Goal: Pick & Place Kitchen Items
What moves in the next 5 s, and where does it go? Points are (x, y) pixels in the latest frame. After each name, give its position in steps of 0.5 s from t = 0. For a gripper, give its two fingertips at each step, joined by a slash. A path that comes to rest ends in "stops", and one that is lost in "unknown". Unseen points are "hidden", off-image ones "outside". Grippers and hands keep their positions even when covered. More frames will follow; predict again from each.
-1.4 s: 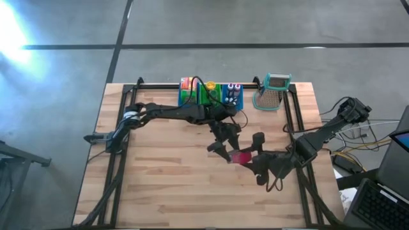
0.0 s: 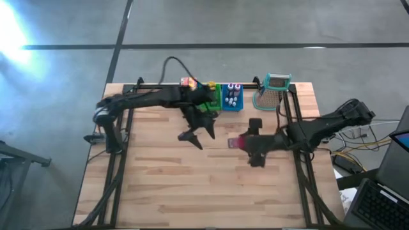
pink-lidded spice container: (238, 143) (228, 129) (218, 115) (211, 105) (210, 102) stops
robot's left gripper: (214, 140)/(202, 150) (202, 117)/(199, 135) (193, 121)/(190, 138) (194, 125)/(191, 142) (194, 127)/(190, 144) (194, 127)/(190, 144) (194, 127)/(190, 144) (194, 127)/(190, 144) (194, 127)/(190, 144) (194, 127)/(190, 144) (189, 126)/(186, 144)
robot's right gripper: (240, 148)/(240, 138) (231, 125)/(231, 115) (221, 117)/(221, 108) (209, 105)/(210, 97) (211, 104)/(212, 96) (212, 103)/(212, 95) (211, 102)/(211, 94) (211, 106)/(212, 98) (210, 107)/(211, 97) (207, 106)/(207, 95) (214, 106)/(214, 102)

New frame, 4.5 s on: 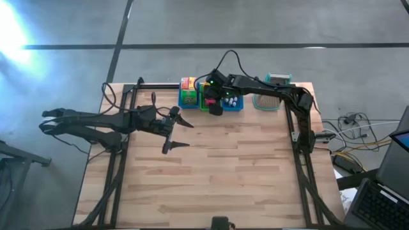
robot's left gripper: (194, 127)/(190, 144) (189, 126)/(186, 144) (175, 119)/(175, 135) (173, 119)/(175, 134) (170, 125)/(172, 139) (166, 124)/(168, 138) (164, 125)/(165, 139) stops
robot's right gripper: (207, 106)/(207, 95) (214, 106)/(214, 102) (228, 116)/(228, 116) (245, 121)/(245, 121) (252, 127)/(252, 127) (255, 128)/(255, 128) (256, 131)/(256, 131) stops

